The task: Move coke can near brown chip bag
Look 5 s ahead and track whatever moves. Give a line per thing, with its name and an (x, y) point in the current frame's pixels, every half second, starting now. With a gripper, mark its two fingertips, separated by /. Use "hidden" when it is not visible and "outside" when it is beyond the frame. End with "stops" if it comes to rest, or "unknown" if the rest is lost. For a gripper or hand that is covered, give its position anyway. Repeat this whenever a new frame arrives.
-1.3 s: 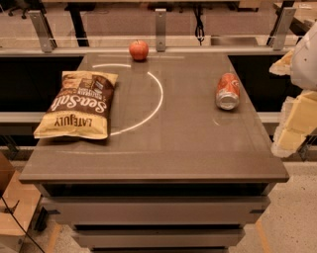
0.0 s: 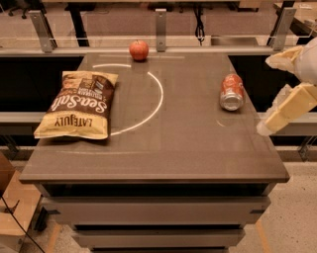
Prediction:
red coke can: (232, 92) (232, 92) (233, 92) (231, 92) (229, 91) (231, 92) (229, 91) (221, 88) (217, 78) (216, 66) (204, 66)
robot gripper: (261, 130)/(266, 61) (256, 122)/(271, 57) (248, 115)/(273, 56) (232, 106)/(268, 67) (221, 97)/(265, 72) (215, 96)/(254, 76) (208, 97)/(241, 82) (209, 95)/(229, 82) (212, 85)/(226, 73) (211, 74)/(224, 61) (200, 74)/(213, 60)

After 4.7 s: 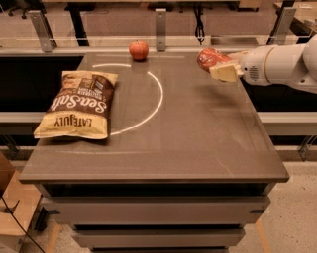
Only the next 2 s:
red coke can: (215, 63) (198, 68) (176, 77) (151, 90) (125, 102)
robot gripper: (211, 71)/(224, 57) (195, 75)/(208, 61) (173, 85)/(187, 70) (150, 97)/(162, 82) (126, 109)/(138, 94)

